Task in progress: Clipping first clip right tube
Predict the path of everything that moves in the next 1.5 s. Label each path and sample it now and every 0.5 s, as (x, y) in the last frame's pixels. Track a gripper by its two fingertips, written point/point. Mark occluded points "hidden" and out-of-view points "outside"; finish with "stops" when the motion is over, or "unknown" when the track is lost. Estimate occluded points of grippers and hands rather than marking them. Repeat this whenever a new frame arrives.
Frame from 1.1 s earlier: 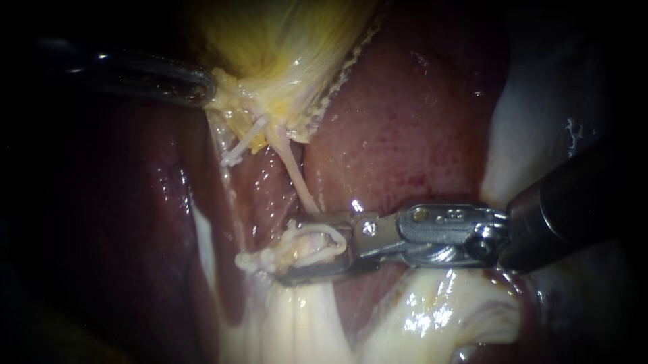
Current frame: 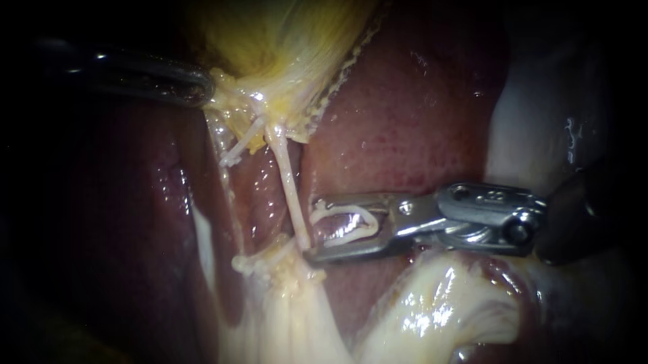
white surgical clip: (343, 223) (309, 247) (303, 269) (300, 270)
thin pale tissue tube: (290, 189) (286, 192) (281, 197) (278, 197)
right gripper: (314, 203)/(307, 257) (279, 231)/(271, 283) (269, 259)/(265, 302) (261, 270)/(260, 297)

